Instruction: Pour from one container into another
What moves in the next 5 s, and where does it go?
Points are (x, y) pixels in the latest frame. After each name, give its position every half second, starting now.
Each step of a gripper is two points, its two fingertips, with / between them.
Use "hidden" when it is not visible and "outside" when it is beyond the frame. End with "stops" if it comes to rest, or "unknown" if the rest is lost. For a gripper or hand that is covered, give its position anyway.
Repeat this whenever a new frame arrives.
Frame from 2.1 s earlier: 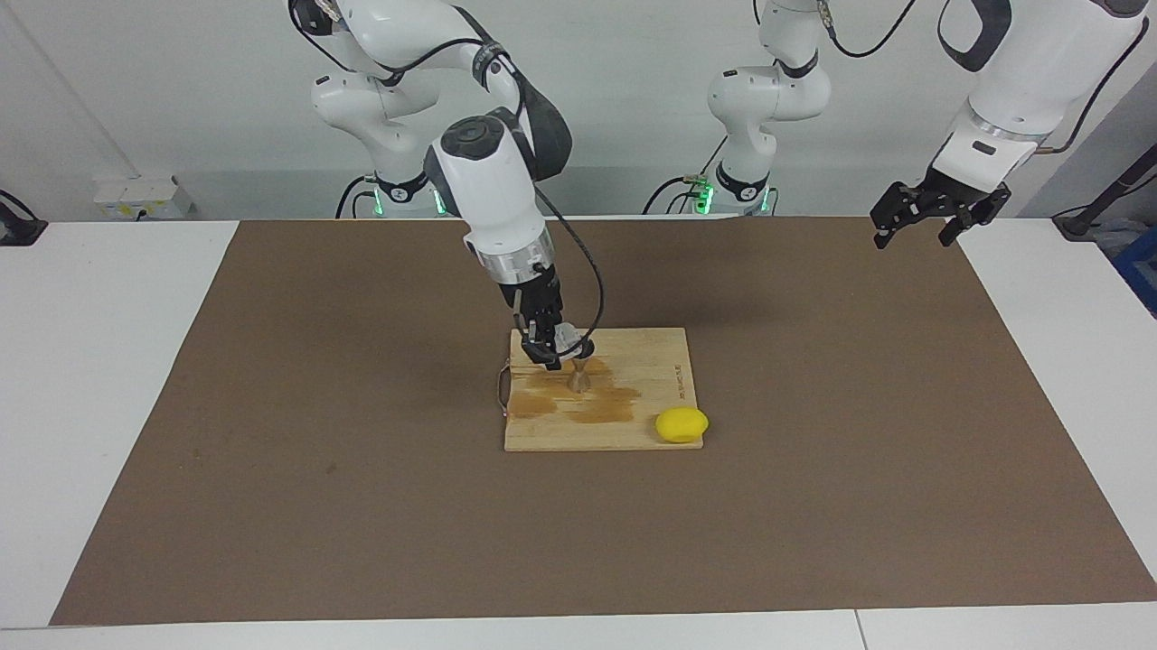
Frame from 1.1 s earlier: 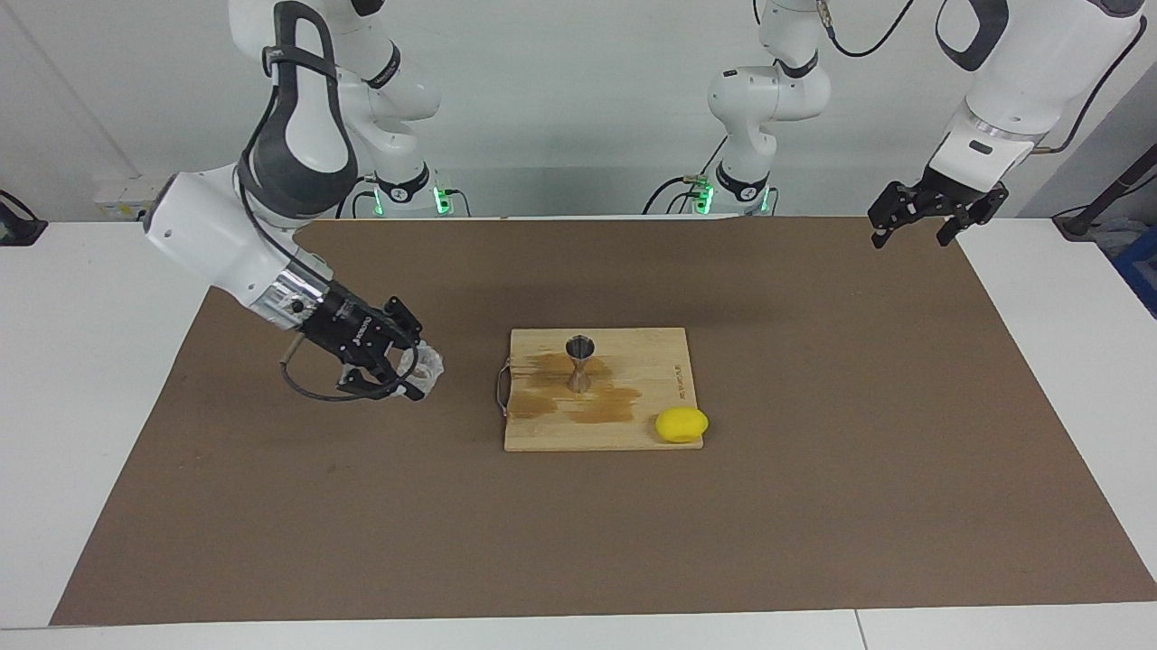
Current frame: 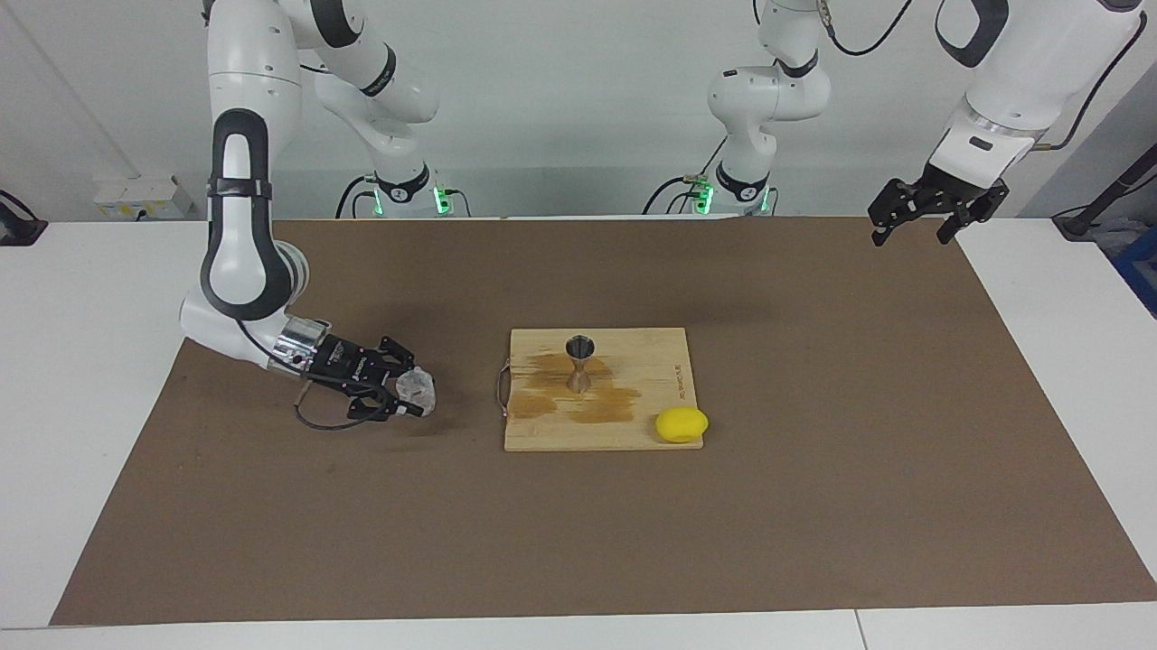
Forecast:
robot's right gripper: (435, 386)/(425, 411) (444, 383)/(436, 407) (429, 382)/(419, 406) (422, 382)/(413, 405) (411, 382)/(402, 405) (412, 381)/(403, 404) (415, 381)/(406, 404) (414, 382)/(405, 404) (413, 379)/(402, 407) (411, 370)/(395, 412) (419, 359)/(406, 401)

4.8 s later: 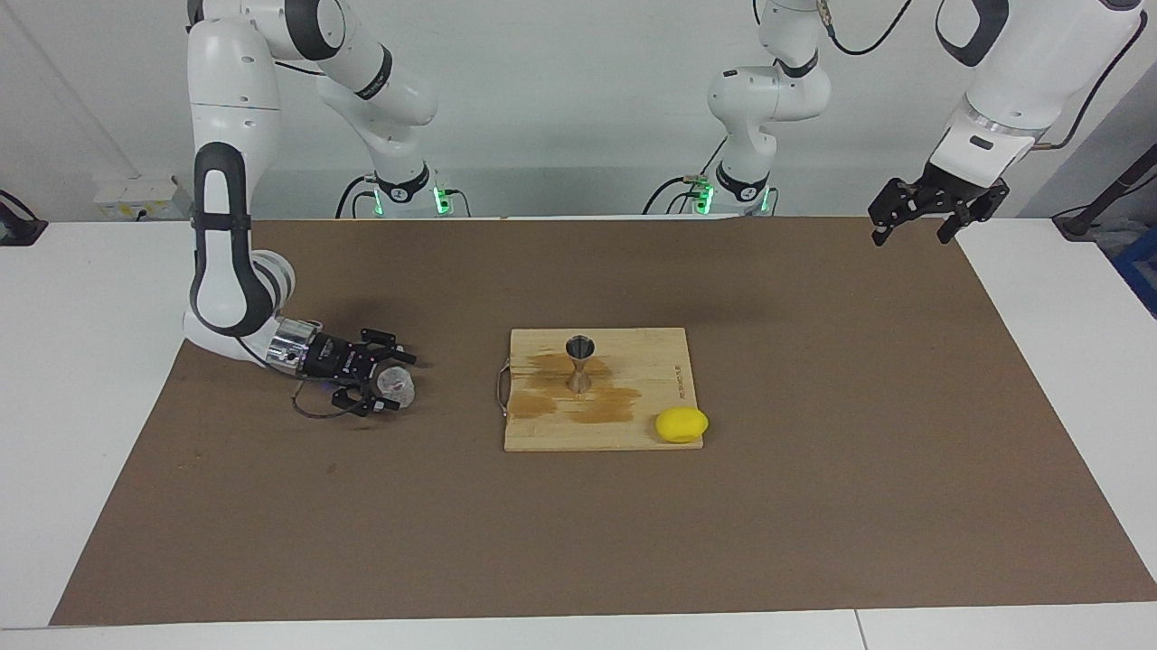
robot's right gripper: (416, 363)/(402, 405) (419, 356)/(407, 398) (407, 342)/(396, 384) (381, 323)/(379, 361) (340, 332)/(345, 365) (307, 326)/(340, 350) (290, 285)/(339, 303) (264, 234)/(322, 247) (257, 232)/(318, 240) (257, 229)/(318, 237) (248, 229)/(310, 239)

